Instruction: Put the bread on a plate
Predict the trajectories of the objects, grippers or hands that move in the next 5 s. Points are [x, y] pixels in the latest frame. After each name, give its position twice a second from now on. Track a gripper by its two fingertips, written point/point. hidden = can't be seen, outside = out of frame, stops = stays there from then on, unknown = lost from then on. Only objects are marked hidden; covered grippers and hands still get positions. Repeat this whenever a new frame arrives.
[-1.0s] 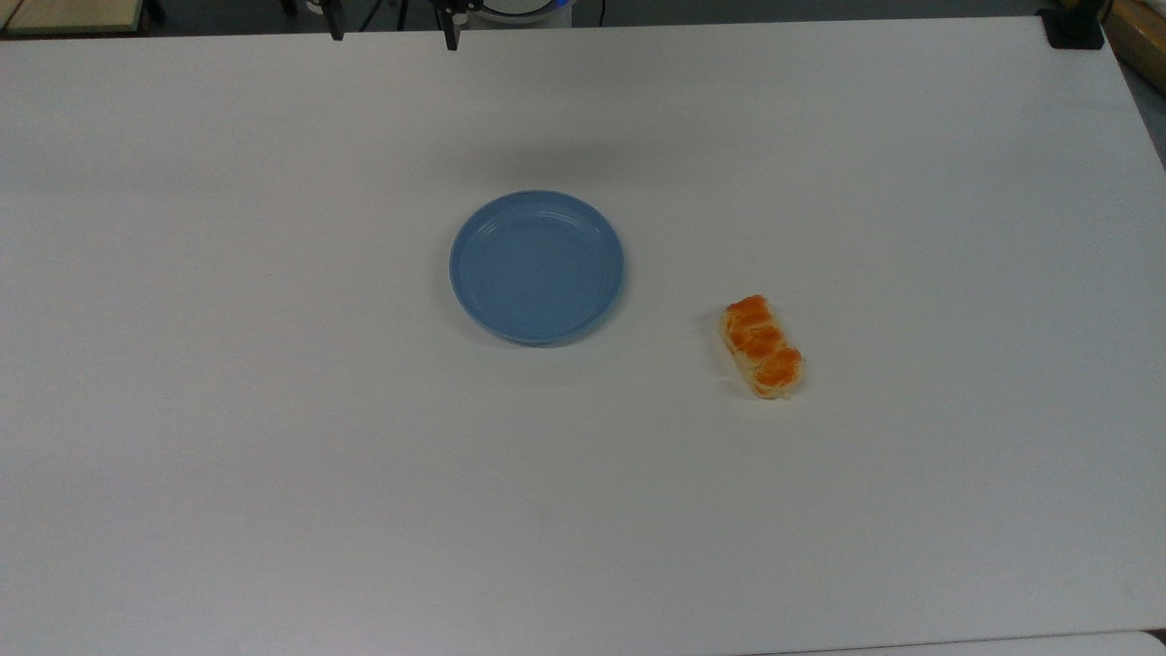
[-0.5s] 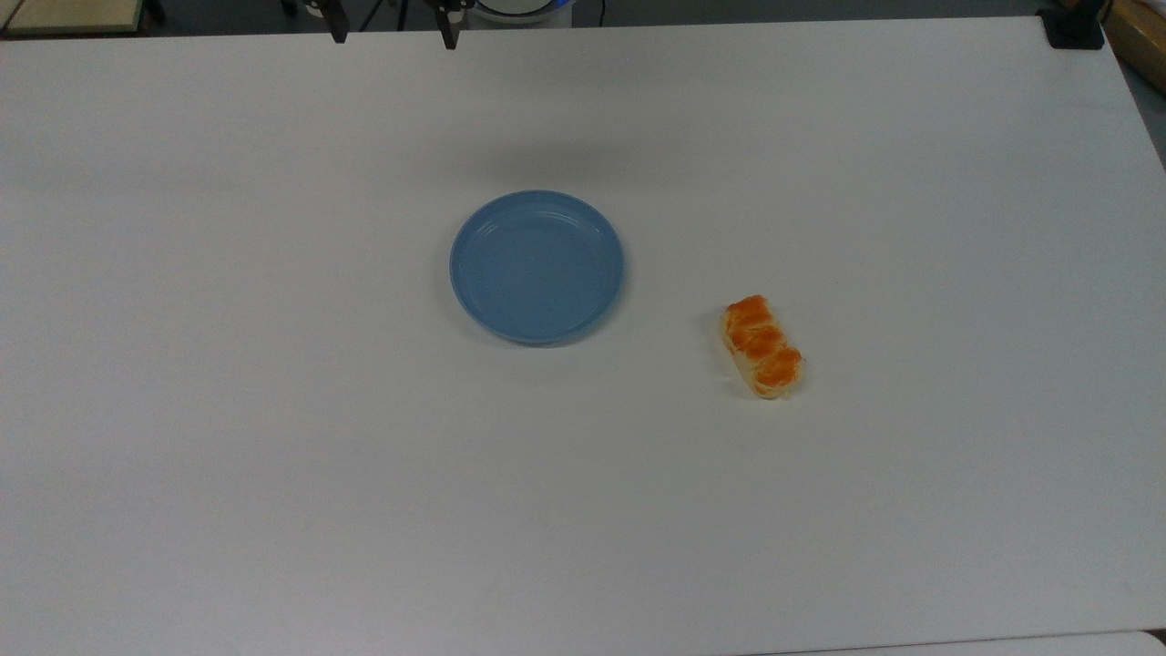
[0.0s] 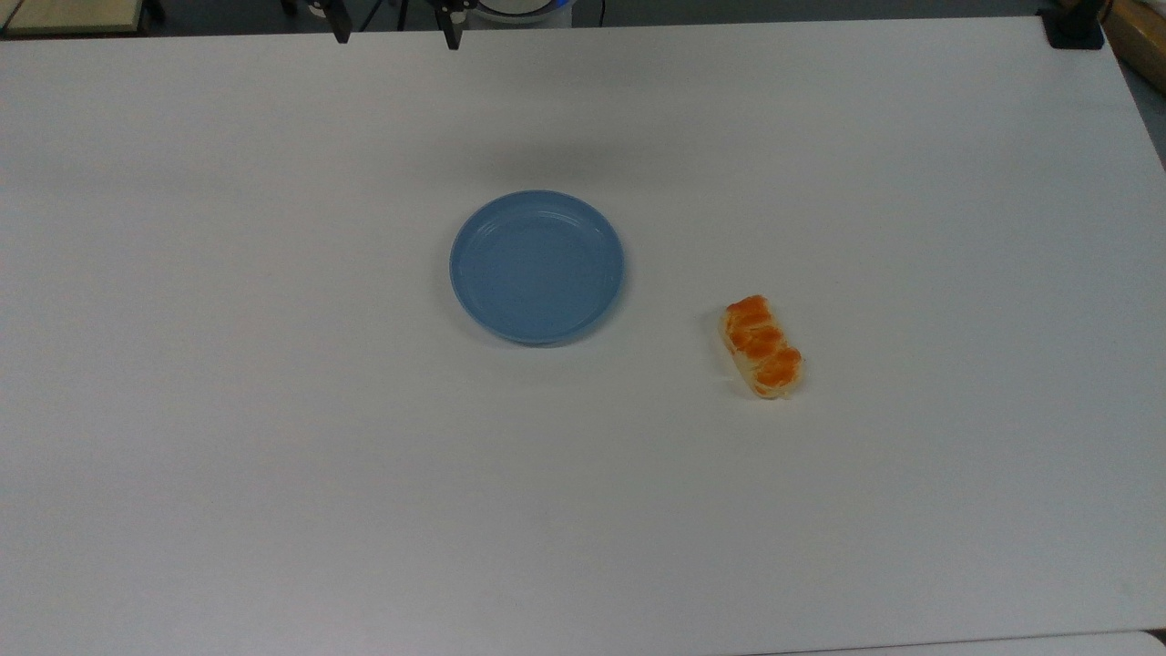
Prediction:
golden bread roll: [762, 346] [762, 346] [762, 346] [762, 346] [762, 346] [762, 346] [767, 350] [764, 319] [630, 182] [507, 180] [519, 240]
gripper: [351, 43]/[451, 48] [372, 47]/[472, 50] [514, 105]/[613, 92] [655, 252]/[741, 232] [704, 327]/[783, 312] [724, 363]/[798, 349] [760, 362]/[794, 355] [757, 333]/[793, 328] [621, 180]/[664, 173] [476, 181]/[514, 175] [502, 249]/[537, 242]

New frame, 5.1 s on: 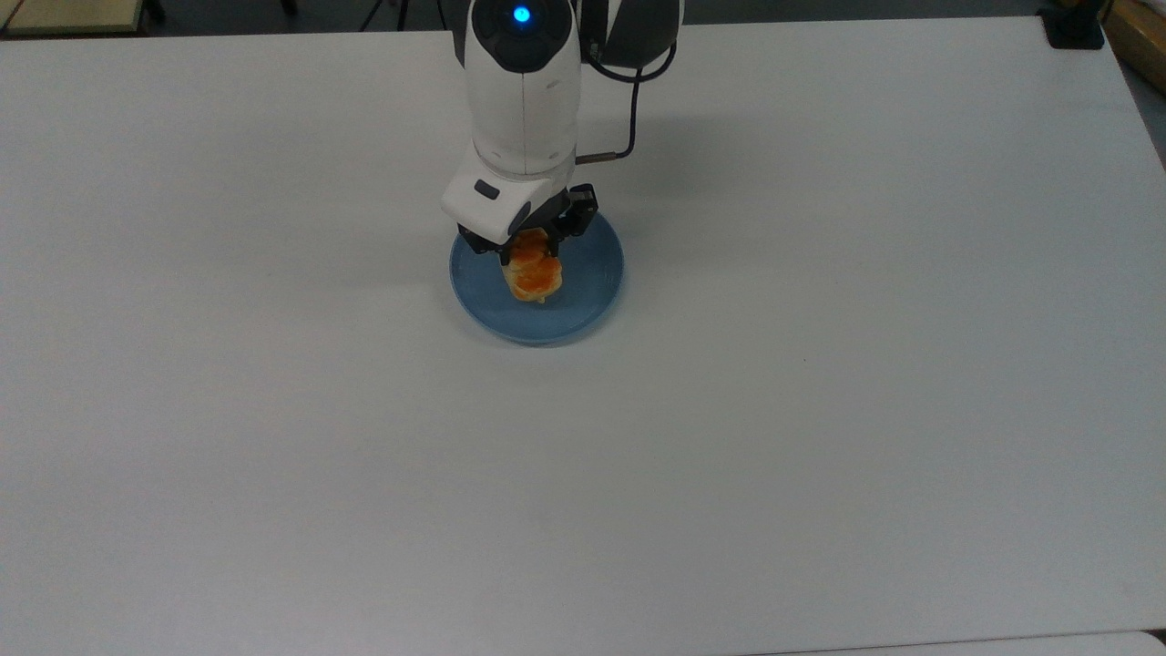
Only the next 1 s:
gripper: [510, 260]/[552, 253] [492, 262]/[573, 252] [442, 120]/[538, 116]

